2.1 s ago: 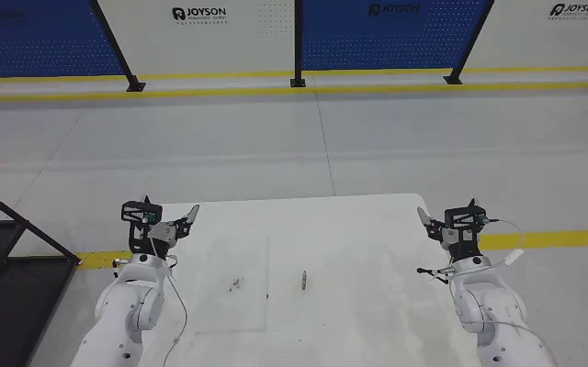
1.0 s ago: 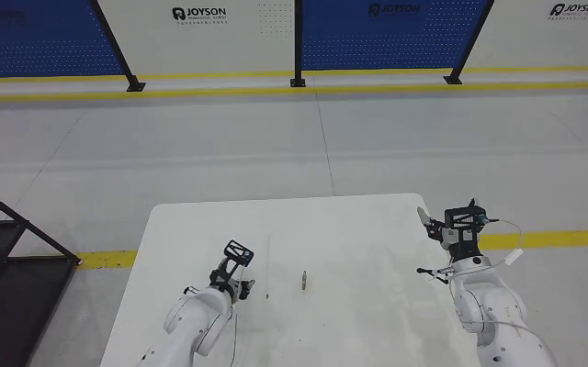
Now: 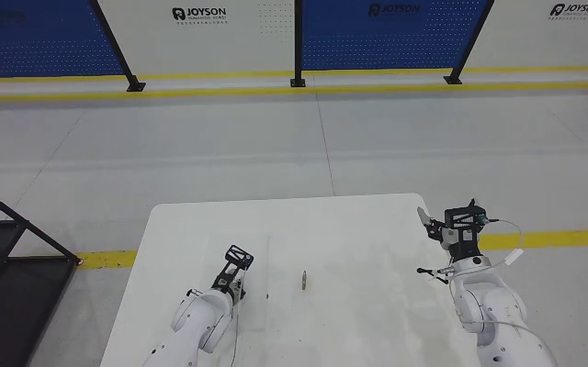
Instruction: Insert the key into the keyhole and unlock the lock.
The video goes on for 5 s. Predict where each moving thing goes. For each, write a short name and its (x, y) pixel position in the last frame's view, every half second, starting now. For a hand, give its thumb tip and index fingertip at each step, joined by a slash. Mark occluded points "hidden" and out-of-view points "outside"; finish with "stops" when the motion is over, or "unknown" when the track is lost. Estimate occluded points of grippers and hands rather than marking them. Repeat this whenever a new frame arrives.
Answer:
small silver key: hidden hidden hidden (230, 251) (230, 251) (230, 251) (232, 251) (244, 251) (274, 259) (279, 255) (291, 251)
brass padlock: (304, 280) (304, 280) (304, 280) (304, 280) (304, 280) (304, 280) (306, 276) (319, 254) (322, 264) (326, 257) (335, 245)
left robot hand: (242, 282)/(235, 278) (239, 280)/(234, 276) (233, 262)/(228, 258) (228, 251)/(225, 249) (228, 251)/(225, 249) (228, 251)/(225, 249) (230, 251)/(227, 249) (240, 251)/(239, 249) (267, 257)/(268, 260) (272, 253)/(274, 257) (282, 249)/(288, 255)
right robot hand: (418, 207)/(473, 199) (418, 207)/(473, 199) (392, 228)/(441, 213) (330, 274)/(367, 245) (296, 291)/(327, 264) (297, 285)/(312, 270) (302, 277)/(307, 270) (317, 255)/(322, 249) (323, 266)/(326, 259) (327, 258)/(332, 253) (336, 246)/(343, 242)

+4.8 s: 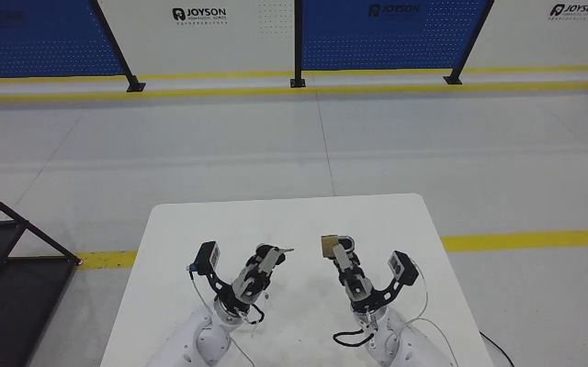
small silver key: (285, 250) (300, 252) (305, 251) (311, 249) (314, 249) (316, 249) (317, 249) (317, 249) (317, 249) (316, 253) (315, 257)
left robot hand: (277, 249)/(282, 254) (291, 250)/(297, 257) (297, 249)/(303, 255) (303, 247)/(309, 253) (308, 248)/(313, 253) (310, 249)/(314, 254) (312, 250)/(313, 250) (312, 249)/(311, 246) (312, 249)/(314, 253) (312, 254)/(312, 255) (312, 260)/(310, 256)

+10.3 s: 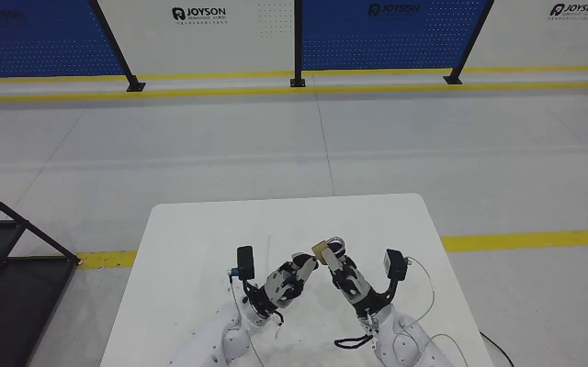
small silver key: (316, 258) (316, 258) (316, 259) (316, 260) (315, 258) (311, 262) (311, 263) stops
brass padlock: (326, 250) (326, 251) (326, 251) (325, 251) (325, 250) (322, 254) (321, 255) (320, 255) (317, 256) stops
left robot hand: (313, 259)/(314, 261) (314, 261)/(314, 261) (315, 262)/(313, 260) (315, 264)/(312, 260) (313, 270)/(310, 258) (310, 294)/(307, 272) (309, 281)/(305, 268) (308, 268)/(304, 263) (306, 266)/(308, 273) stops
right robot hand: (325, 250)/(332, 246) (325, 250)/(331, 246) (325, 250)/(331, 246) (324, 250)/(331, 246) (325, 250)/(332, 245) (322, 255)/(328, 249) (321, 256)/(327, 249) (320, 256)/(326, 250) (317, 257)/(323, 250) stops

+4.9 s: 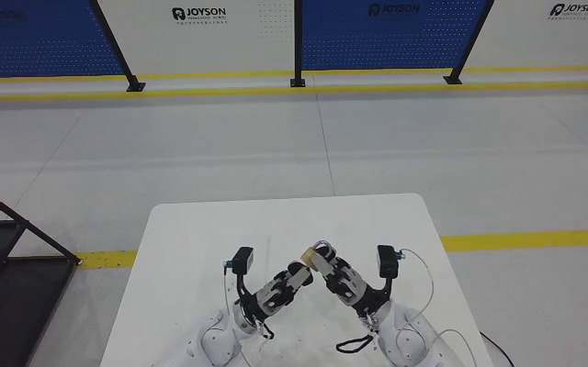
left robot hand: (307, 269)/(310, 276) (308, 270)/(311, 277) (307, 268)/(309, 275) (307, 267)/(308, 271) (307, 266)/(308, 268) (308, 266)/(308, 265) (307, 264)/(308, 266) (307, 263)/(307, 266) (307, 265)/(305, 263) stops

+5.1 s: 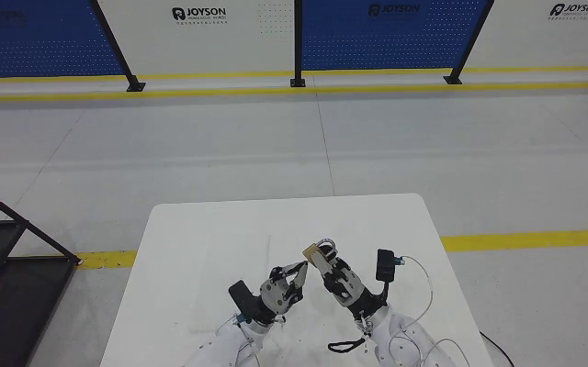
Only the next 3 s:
small silver key: (308, 261) (308, 261) (309, 263) (290, 267) (272, 270) (264, 279) (256, 287)
brass padlock: (317, 253) (317, 253) (318, 252) (296, 256) (275, 260) (268, 270) (260, 280)
left robot hand: (306, 264)/(303, 262) (306, 264)/(303, 261) (311, 274)/(300, 260) (261, 279)/(255, 261) (210, 284)/(210, 261) (199, 275)/(197, 257) (188, 265)/(184, 252)
right robot hand: (314, 254)/(322, 249) (314, 254)/(322, 249) (314, 254)/(322, 249) (293, 258)/(300, 252) (271, 261)/(279, 256) (254, 274)/(271, 264) (237, 287)/(262, 273)

